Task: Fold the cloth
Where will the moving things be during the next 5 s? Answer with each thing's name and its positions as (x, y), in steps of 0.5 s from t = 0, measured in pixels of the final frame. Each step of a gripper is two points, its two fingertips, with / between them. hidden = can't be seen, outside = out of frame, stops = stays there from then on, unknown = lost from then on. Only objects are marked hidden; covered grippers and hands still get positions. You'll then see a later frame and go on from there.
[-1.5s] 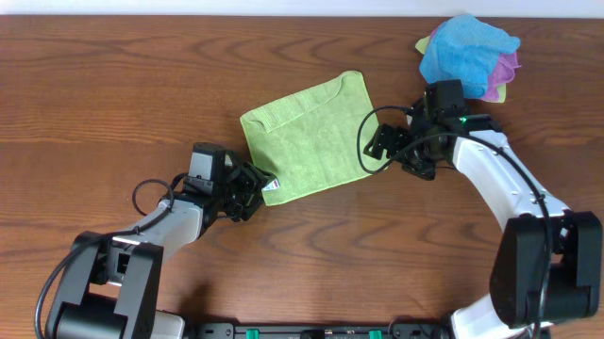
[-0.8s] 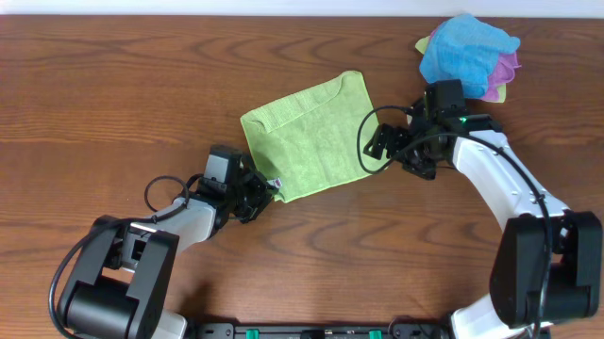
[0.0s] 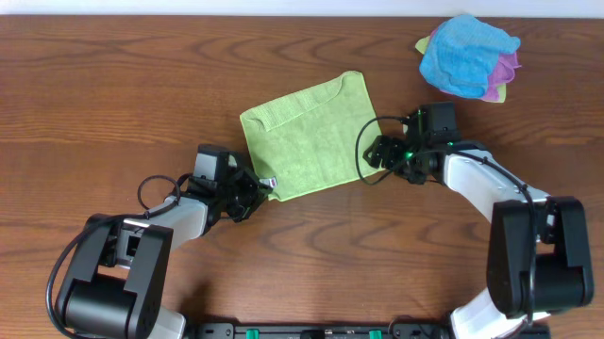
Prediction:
green cloth: (313, 138) (313, 137) (312, 135) (315, 124) (310, 94) (302, 64) (302, 85) (304, 122) (305, 140) (307, 173) (306, 171)
robot's left gripper: (270, 190)/(271, 190) (262, 186)/(263, 185) (258, 140)/(258, 139) (251, 117)/(251, 116) (242, 80)/(243, 80) (242, 40)/(243, 40) (248, 68)/(248, 68) (248, 126)/(249, 125) (245, 162)/(246, 162) (246, 217)/(247, 216) (246, 201)/(247, 200)
robot's right gripper: (365, 154)/(393, 166) (367, 156)/(367, 156) (362, 134)/(362, 134) (367, 109)/(367, 109) (371, 58)/(371, 58) (369, 32)/(369, 32) (371, 68)/(371, 68) (359, 111)/(359, 111) (367, 146)/(367, 146) (366, 200)/(366, 200) (357, 189)/(357, 189)

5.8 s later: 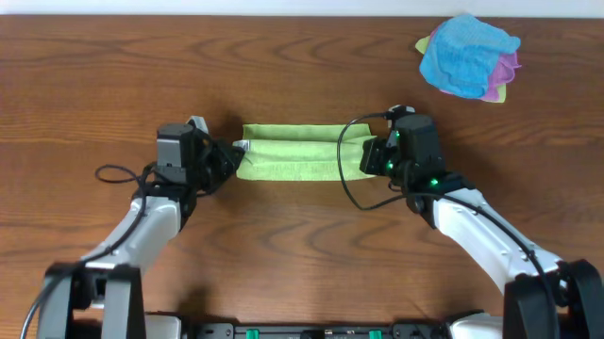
robot's left gripper: (242, 151)/(242, 150) (248, 145)/(248, 144) (249, 142)/(250, 141) (249, 144)/(250, 143) (244, 138)/(261, 123) (227, 137)/(245, 121) (259, 142)/(269, 134) (266, 140)/(266, 139) (262, 147)/(262, 147) stops
robot's right gripper: (366, 144)/(366, 144) (364, 136)/(364, 136) (362, 130)/(362, 130) (359, 132)/(365, 133) (348, 127)/(368, 129) (355, 131)/(375, 134) (355, 143)/(378, 158) (357, 148)/(380, 169) (354, 159)/(378, 181) (349, 152)/(371, 172) (353, 146)/(364, 156)

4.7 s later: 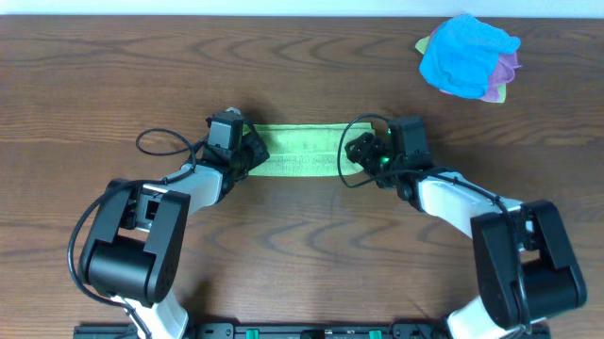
green cloth: (307, 150) (306, 147) (306, 146) (295, 148) (282, 150) (277, 150) (272, 150) (266, 151) stops
robot's left gripper: (262, 147)/(262, 147) (262, 147)/(262, 147) (262, 147)/(262, 147) (261, 147)/(262, 147) (258, 148)/(258, 148) (241, 138)/(242, 137) (212, 140)/(213, 140) (195, 140)/(196, 139) (188, 141)/(189, 141) (189, 141)/(189, 141) (183, 143)/(191, 137)
robot's right gripper: (347, 147)/(367, 164) (359, 144)/(367, 150) (359, 139)/(359, 139) (325, 136)/(325, 136) (303, 137)/(303, 137) (296, 134)/(296, 134) (274, 135)/(274, 135) (253, 142)/(253, 142) (247, 148)/(247, 148) (227, 159)/(247, 154) (220, 167)/(254, 157)

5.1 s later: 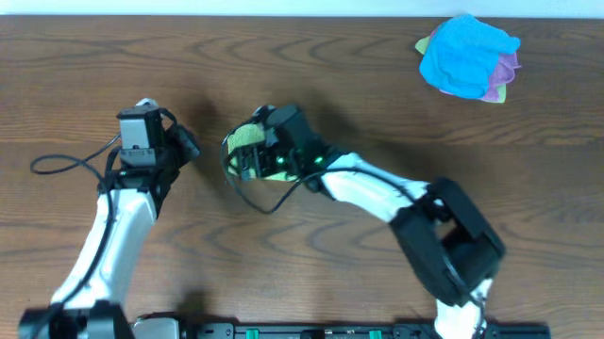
green cloth: (265, 152) (265, 152) (265, 152) (265, 152) (265, 152) (266, 151) (266, 151) (268, 148) (260, 115) (207, 34) (204, 40)
robot's left gripper: (178, 142)/(191, 133) (179, 164)/(210, 138) (202, 193)/(229, 166) (220, 209)/(237, 181) (221, 195)/(238, 168) (231, 187)/(245, 159) (243, 172)/(257, 146) (249, 161)/(249, 160) (242, 113)/(242, 112) (200, 21)/(201, 21) (205, 26)/(205, 25)
robot's right gripper: (228, 159)/(263, 150) (295, 147)/(335, 135) (382, 194)/(428, 181) (406, 239)/(453, 231) stops

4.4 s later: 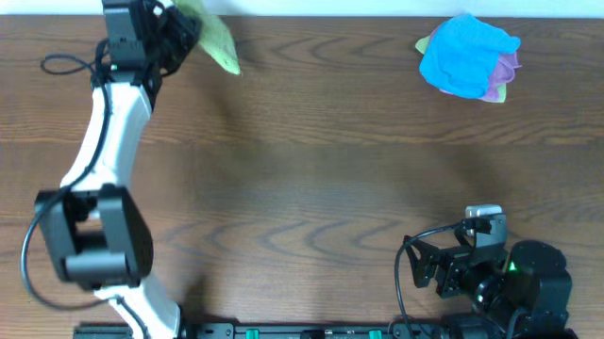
green cloth: (208, 33) (205, 38) (202, 44) (196, 54) (188, 68) stops
robot's left gripper: (198, 22)/(198, 21) (206, 25)/(207, 25) (190, 33)/(190, 33) (181, 53)/(183, 50) (156, 76)/(173, 54) (153, 83)/(178, 57) (142, 24)/(178, 3) (116, 15)/outside (90, 22)/(148, 9) (60, 50)/(132, 40) (77, 124)/(146, 117)

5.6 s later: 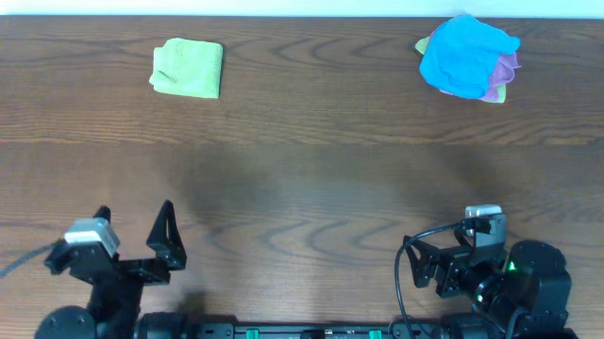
robot's left gripper: (111, 206)/(170, 202) (123, 223)/(177, 216) (137, 226)/(186, 218) (142, 234)/(190, 225) (141, 242)/(188, 232) stops
robot's right gripper: (406, 239)/(452, 231) (406, 239)/(452, 231) (406, 239)/(452, 231) (406, 239)/(452, 231) (406, 239)/(452, 231) (406, 239)/(452, 231) (406, 239)/(452, 231) (407, 238)/(453, 231) (419, 232)/(470, 227) (421, 237)/(470, 236) (419, 239)/(467, 238)

